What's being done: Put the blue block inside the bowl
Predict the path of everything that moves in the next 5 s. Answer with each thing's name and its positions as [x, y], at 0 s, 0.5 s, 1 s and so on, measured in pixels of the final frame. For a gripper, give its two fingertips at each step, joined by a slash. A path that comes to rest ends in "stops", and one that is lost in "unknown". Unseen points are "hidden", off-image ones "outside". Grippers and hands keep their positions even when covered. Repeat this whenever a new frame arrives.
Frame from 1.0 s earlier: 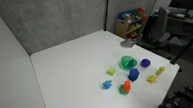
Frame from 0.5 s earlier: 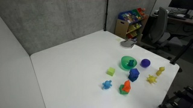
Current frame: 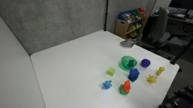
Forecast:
blue block: [135, 73] [135, 73] [135, 73] [135, 73] [135, 73] [135, 73] [135, 73] [135, 73] [135, 73] [134, 67] [132, 63]
gripper: outside outside [185, 45]/[173, 48] [168, 53]/[157, 56] [164, 58]/[154, 60] [157, 61]/[148, 65] [147, 67]/[138, 70] [140, 69]/[131, 72] [138, 72]/[131, 74] [136, 69]/[131, 70] [134, 60]/[129, 60]

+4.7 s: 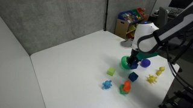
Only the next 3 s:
blue block: [133, 65] [131, 61] [129, 61] [126, 63] stops
gripper: [135, 65]/[130, 66] [133, 59]/[128, 60] [135, 59]/[127, 60] [138, 57]/[129, 58] [148, 50]/[138, 53] [167, 43]/[156, 46] [188, 29]/[177, 32]

